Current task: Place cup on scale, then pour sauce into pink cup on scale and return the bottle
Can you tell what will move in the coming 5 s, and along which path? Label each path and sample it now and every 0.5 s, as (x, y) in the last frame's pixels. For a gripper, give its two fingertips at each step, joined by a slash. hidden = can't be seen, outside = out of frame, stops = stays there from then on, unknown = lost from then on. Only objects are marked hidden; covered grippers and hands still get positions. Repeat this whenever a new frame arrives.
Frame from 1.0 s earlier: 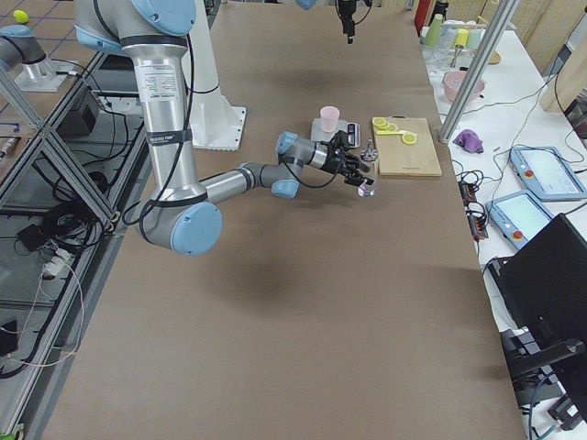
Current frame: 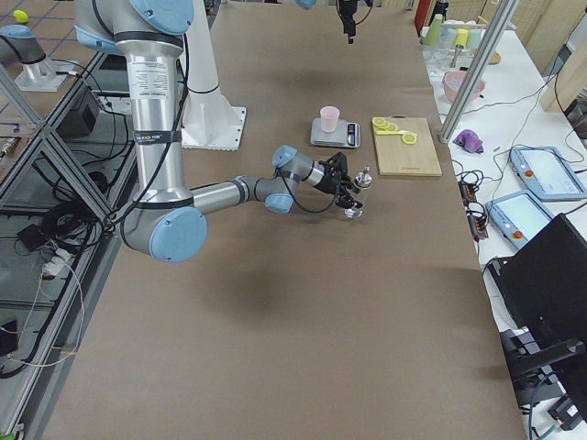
robot's right gripper: (360, 193)/(361, 206) (361, 193)/(361, 206) (361, 196)/(361, 210) (360, 198)/(361, 211) (359, 200)/(361, 212) (359, 199)/(361, 211) (357, 195)/(360, 212) (355, 196)/(358, 215) (347, 197)/(349, 216) (329, 187)/(330, 208) (323, 181)/(325, 203)

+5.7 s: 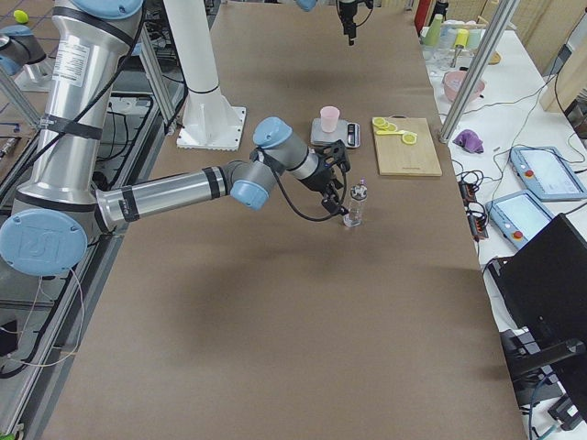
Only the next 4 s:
robot's left gripper: (347, 37)/(351, 47) (358, 26)/(361, 36) outside/(371, 9) outside outside outside/(356, 1) outside outside outside
robot's right gripper: (359, 196)/(367, 220) (381, 205)/(392, 228) (385, 232)/(394, 261) (374, 259)/(379, 291) (364, 255)/(364, 286) (340, 267)/(337, 298) (336, 267)/(332, 298) stops

